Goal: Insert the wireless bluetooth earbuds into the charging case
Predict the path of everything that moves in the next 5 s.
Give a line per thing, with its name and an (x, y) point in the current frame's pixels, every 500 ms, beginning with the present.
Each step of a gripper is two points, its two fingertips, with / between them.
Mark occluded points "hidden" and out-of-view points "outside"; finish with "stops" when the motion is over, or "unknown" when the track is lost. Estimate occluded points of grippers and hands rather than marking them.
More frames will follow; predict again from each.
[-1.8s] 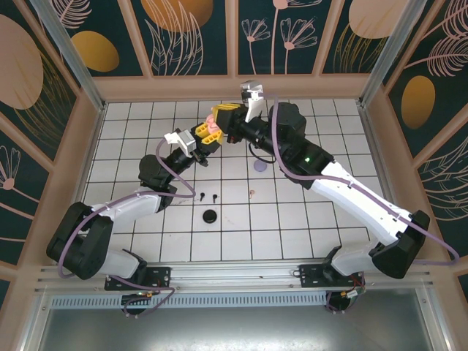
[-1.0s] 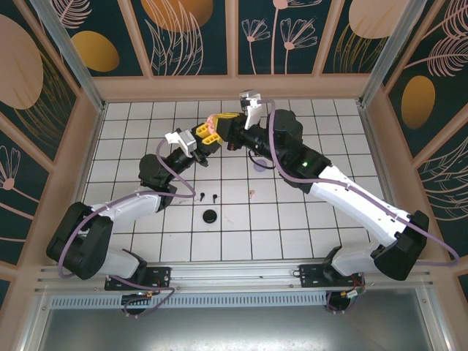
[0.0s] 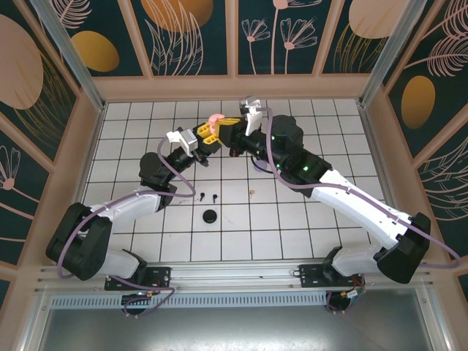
pink charging case: (216, 123) (217, 123) (217, 123) (218, 124) (219, 125) (219, 125) (219, 124) (213, 124) (208, 125) (205, 128) (203, 130)
pink earbud: (214, 126) (215, 126) (215, 126) (216, 127) (217, 128) (217, 128) (215, 127) (210, 128) (206, 129) (203, 132) (200, 134)
robot's left gripper: (220, 126)/(223, 131) (222, 127)/(225, 132) (222, 126)/(226, 131) (222, 126)/(226, 131) (224, 128)/(227, 133) (224, 127)/(227, 133) (223, 126)/(226, 132) (217, 125)/(221, 130) (208, 127)/(212, 131) (206, 130)/(210, 135) (205, 132)/(210, 136)
robot's right gripper: (217, 124)/(219, 123) (217, 115)/(218, 114) (218, 122)/(219, 121) (218, 122)/(219, 121) (221, 119)/(222, 118) (221, 123)/(222, 122) (217, 126)/(227, 119) (252, 115)/(267, 114) (256, 167)/(270, 172) (248, 182)/(258, 185) (248, 186)/(257, 189)

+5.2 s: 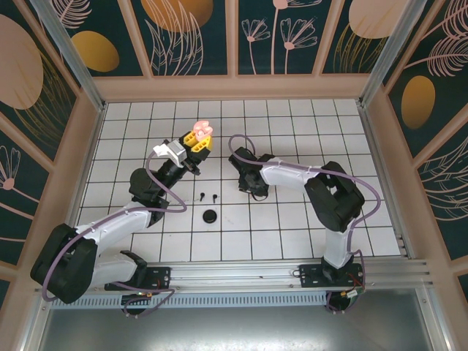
pink charging case: (203, 130) (203, 130) (203, 130) (203, 130) (203, 130) (209, 130) (215, 129) stops
pink earbud: (200, 134) (200, 134) (200, 134) (200, 134) (201, 134) (207, 133) (212, 132) (214, 131) (213, 131) hidden hidden
robot's left gripper: (205, 132)/(210, 136) (205, 132)/(210, 136) (205, 132)/(210, 136) (205, 132)/(209, 136) (206, 132)/(210, 137) (213, 134)/(217, 139) (219, 133)/(222, 138) (220, 130)/(223, 135) stops
robot's right gripper: (248, 187)/(256, 190) (248, 189)/(255, 191) (248, 191)/(254, 192) (251, 191)/(254, 192) (252, 171)/(255, 171) (248, 118)/(253, 118) (233, 106)/(238, 105) (224, 116)/(228, 115) (220, 120)/(225, 119) (220, 121)/(224, 120) (215, 122)/(227, 119)

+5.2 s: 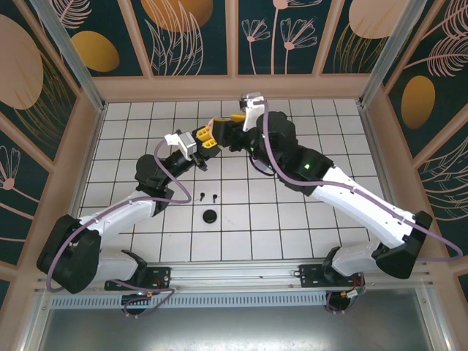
pink charging case: (215, 127) (220, 131) (226, 137) (229, 145) (232, 154) (237, 160) (243, 162) stops
robot's left gripper: (219, 129)/(223, 134) (223, 134)/(226, 139) (228, 138)/(231, 144) (231, 137)/(234, 142) (234, 145)/(237, 146) (239, 163)/(242, 162) (237, 165)/(243, 163) (228, 140)/(237, 139) (176, 120)/(202, 116) (151, 127)/(177, 119) (148, 132)/(173, 121)
robot's right gripper: (216, 121)/(232, 117) (234, 97)/(241, 97) (223, 117)/(225, 117) (256, 134)/(259, 135) (269, 158)/(278, 162) (268, 157)/(279, 161) (266, 158)/(278, 162) (250, 171)/(265, 174) (215, 204)/(231, 204) (203, 210)/(220, 209) (203, 213)/(218, 212)

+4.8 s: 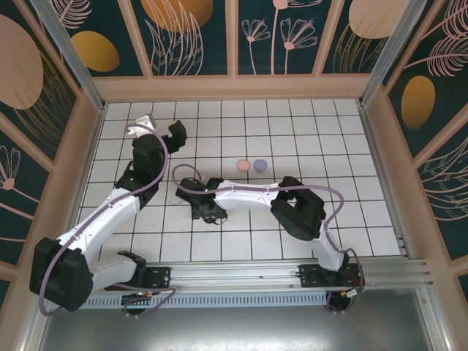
black charging case: (210, 216) (210, 216) (212, 216) (222, 193) (233, 170) (243, 146) (240, 145) (237, 144) (234, 146) (232, 147) (236, 152)
robot's left gripper: (150, 132)/(175, 122) (147, 132)/(172, 121) (147, 130)/(171, 119) (179, 138)/(199, 136) (218, 153)/(230, 157) (225, 149)/(233, 151) (231, 145)/(237, 147) (234, 147)/(238, 148) (235, 147)/(237, 147) (231, 144)/(232, 145) (235, 152)/(236, 154)
robot's right gripper: (201, 212)/(217, 211) (204, 213)/(217, 212) (209, 211)/(220, 211) (244, 159)/(254, 164) (251, 137)/(259, 144) (243, 138)/(250, 146) (238, 139)/(245, 146) (235, 139)/(242, 146) (233, 135)/(245, 147) (256, 141)/(270, 146) (243, 155)/(256, 153)

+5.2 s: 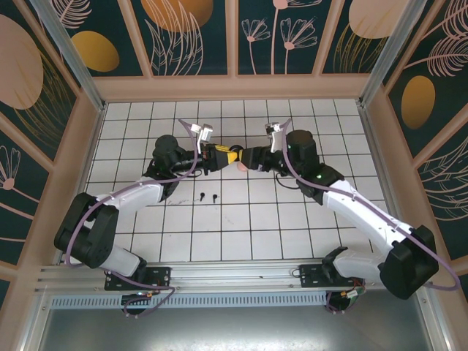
black charging case: (236, 153) (237, 153) (236, 154) (235, 151) (237, 151) (237, 151) (238, 151) (239, 147) (242, 144) (249, 147) (246, 158)
robot's left gripper: (235, 153)/(236, 155) (235, 153)/(236, 155) (235, 153)/(236, 155) (235, 151)/(236, 153) (236, 151)/(236, 153) (236, 152)/(237, 154) (237, 152)/(238, 154) (238, 151)/(238, 153) (237, 148)/(241, 155) (234, 134)/(241, 147) (235, 152)/(239, 162)
robot's right gripper: (241, 152)/(253, 150) (250, 146)/(261, 146) (252, 149)/(261, 148) (238, 148)/(247, 147) (255, 152)/(262, 153) (248, 150)/(254, 149) (244, 152)/(249, 151) (243, 150)/(245, 150) (246, 145)/(247, 145) (259, 147)/(259, 147) (254, 157)/(254, 156)

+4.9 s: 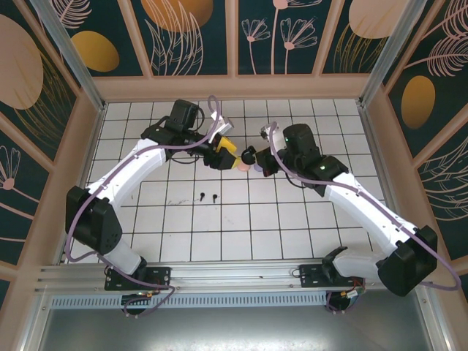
black charging case: (249, 156) (241, 162) (238, 162) (237, 160) (232, 152) (205, 118) (173, 103) (159, 101) stops
robot's left gripper: (235, 149)/(240, 161) (236, 156)/(239, 166) (236, 160)/(238, 167) (237, 162)/(238, 168) (235, 160)/(237, 162) (207, 122)/(210, 124) (175, 104)/(179, 104) (162, 103)/(167, 103) stops
robot's right gripper: (257, 155)/(257, 154) (245, 162)/(246, 162) (246, 162)/(246, 162) (244, 159)/(244, 159) (242, 158)/(254, 151) (238, 165)/(251, 162) (203, 180)/(214, 180) (204, 190)/(211, 190) (199, 188)/(207, 189) (200, 192)/(207, 193) (200, 193)/(207, 193)

